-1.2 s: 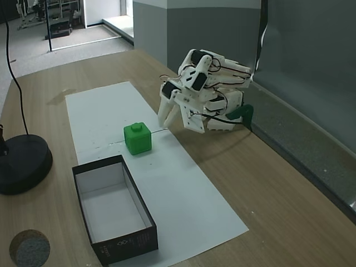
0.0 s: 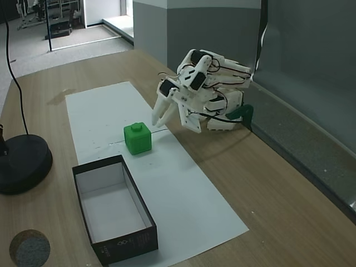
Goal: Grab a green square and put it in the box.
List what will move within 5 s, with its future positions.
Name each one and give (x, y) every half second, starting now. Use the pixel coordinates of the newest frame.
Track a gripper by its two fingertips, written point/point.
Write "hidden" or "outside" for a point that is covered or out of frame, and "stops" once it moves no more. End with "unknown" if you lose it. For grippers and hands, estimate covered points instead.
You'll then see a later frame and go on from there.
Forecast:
green block: (137, 139) (137, 139) (137, 139) (137, 139) (138, 139) (141, 138) (136, 140) (125, 144) (115, 148) (108, 171) (108, 196)
gripper: (159, 127)/(157, 127) (141, 104)/(124, 85) (157, 100)/(121, 99) (157, 121)/(123, 137) (152, 126)/(122, 137) (152, 135)/(127, 143) (146, 133)/(131, 137) (129, 96)/(112, 93) (119, 138)/(103, 139) (122, 164)/(100, 170) (121, 146)/(104, 149)

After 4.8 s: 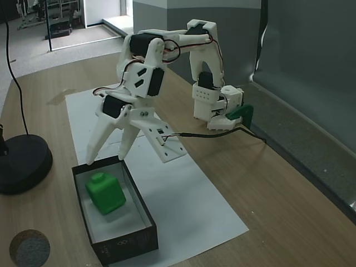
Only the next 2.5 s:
green block: (105, 193) (112, 201) stops
gripper: (122, 162)/(91, 170) (127, 90)/(116, 87) (153, 67)/(153, 67) (147, 76)/(147, 76) (148, 121)/(148, 121) (164, 128)/(164, 128)

